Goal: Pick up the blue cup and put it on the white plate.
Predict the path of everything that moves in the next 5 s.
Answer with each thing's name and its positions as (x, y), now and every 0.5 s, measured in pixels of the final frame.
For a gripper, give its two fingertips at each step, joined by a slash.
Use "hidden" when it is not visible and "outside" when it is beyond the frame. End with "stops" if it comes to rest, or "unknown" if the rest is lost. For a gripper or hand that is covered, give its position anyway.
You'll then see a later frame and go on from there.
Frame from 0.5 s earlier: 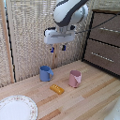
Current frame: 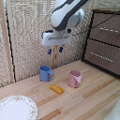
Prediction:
blue cup: (46, 73) (46, 73) (46, 73) (46, 73) (46, 73) (46, 71) (46, 67) (46, 63) (36, 62) (25, 69) (19, 84)
gripper: (60, 52)/(51, 53) (57, 56)/(47, 58) (56, 63)/(47, 65) (55, 67)/(47, 70) (55, 72)/(48, 74) (53, 74)/(51, 75) (52, 72)/(51, 72) (49, 62)/(49, 62) (41, 59)/(40, 60) (29, 66)/(28, 66) (21, 79)/(20, 80)

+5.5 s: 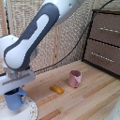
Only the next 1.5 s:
blue cup: (15, 99) (13, 107) (12, 107) (12, 107)
gripper: (19, 95)/(18, 96) (16, 105)/(15, 106) (14, 104)/(13, 104) unknown

